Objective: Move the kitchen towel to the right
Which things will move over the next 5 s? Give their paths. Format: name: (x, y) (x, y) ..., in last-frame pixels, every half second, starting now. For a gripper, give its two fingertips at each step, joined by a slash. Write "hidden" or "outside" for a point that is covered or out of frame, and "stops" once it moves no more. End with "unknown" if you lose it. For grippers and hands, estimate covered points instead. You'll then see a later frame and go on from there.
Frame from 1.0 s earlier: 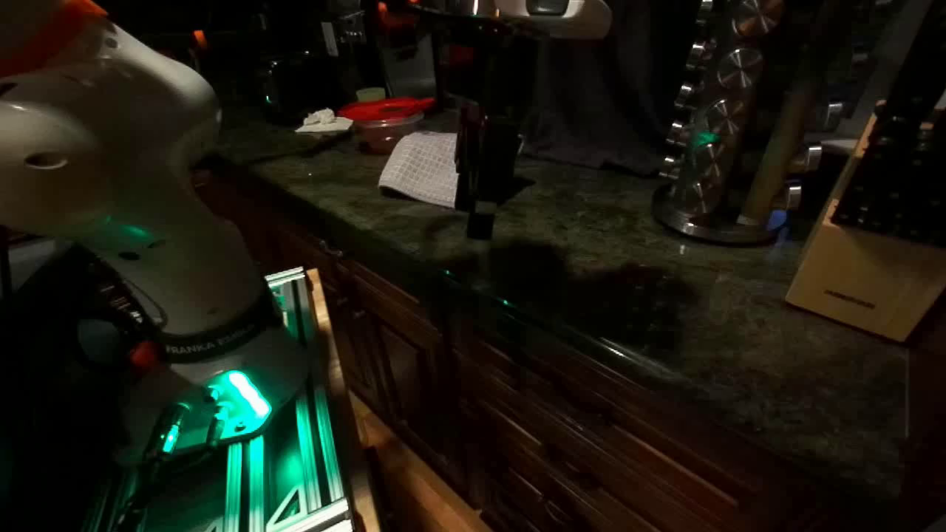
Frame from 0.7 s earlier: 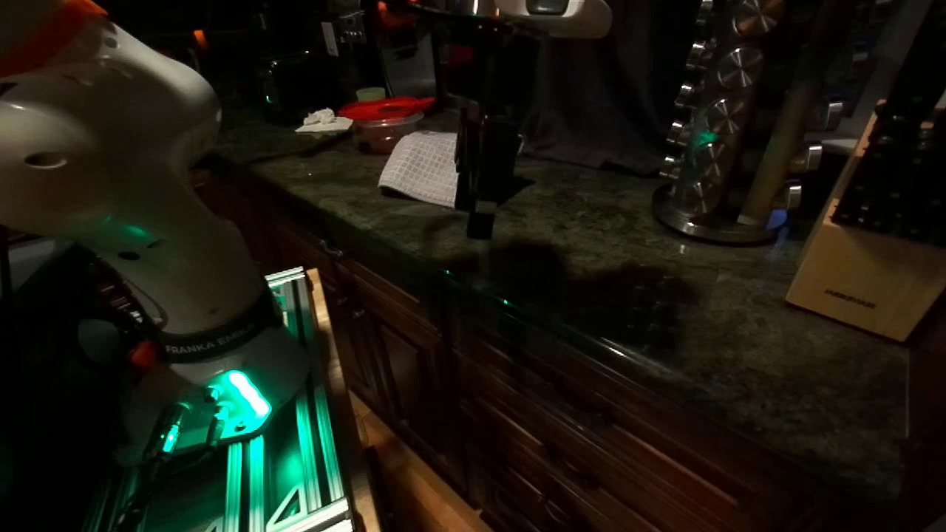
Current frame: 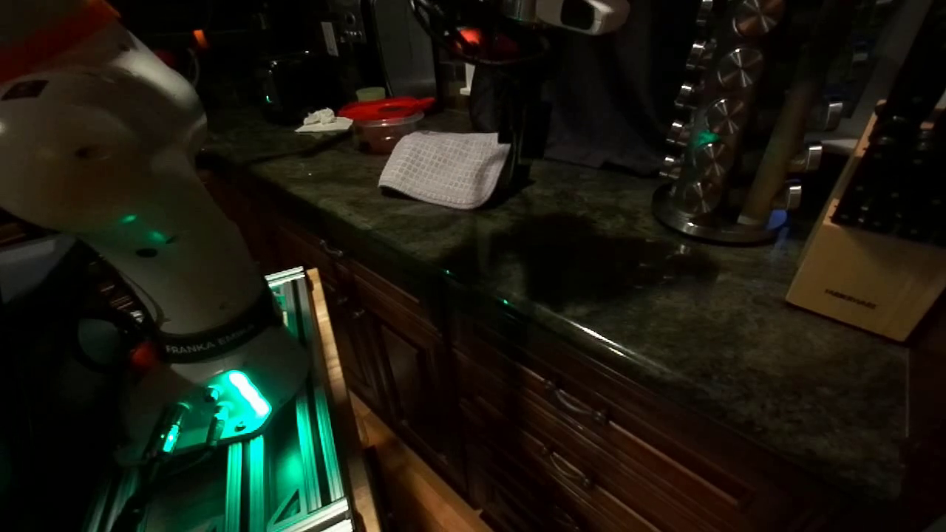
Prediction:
white waffle-weave kitchen towel: (449, 167) (449, 167) (449, 167) (449, 167) (449, 167) (449, 167) (450, 161) (479, 151) (482, 176) (519, 194) (534, 209)
gripper: (519, 179)/(505, 146) (525, 145)/(513, 108) (519, 150)/(509, 116) (521, 151)/(512, 129) (520, 148)/(513, 130) (517, 145)/(510, 125) (511, 126)/(510, 125) (534, 84)/(532, 83) (541, 133)/(538, 133) (594, 150)/(592, 150) (615, 191)/(613, 192)

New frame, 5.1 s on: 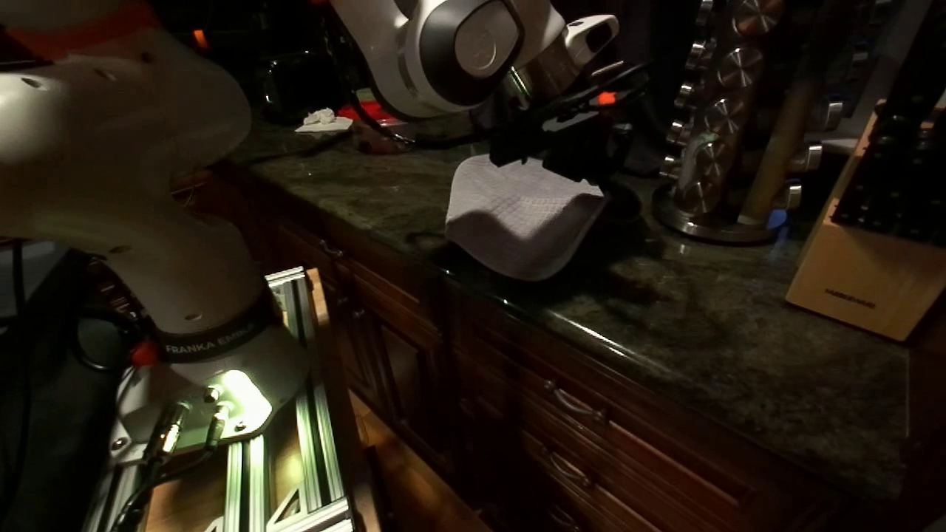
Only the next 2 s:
gripper: (612, 192)/(610, 193) (605, 194)/(592, 198) (596, 188)/(554, 201) (551, 155)/(503, 165) (514, 131)/(470, 130)

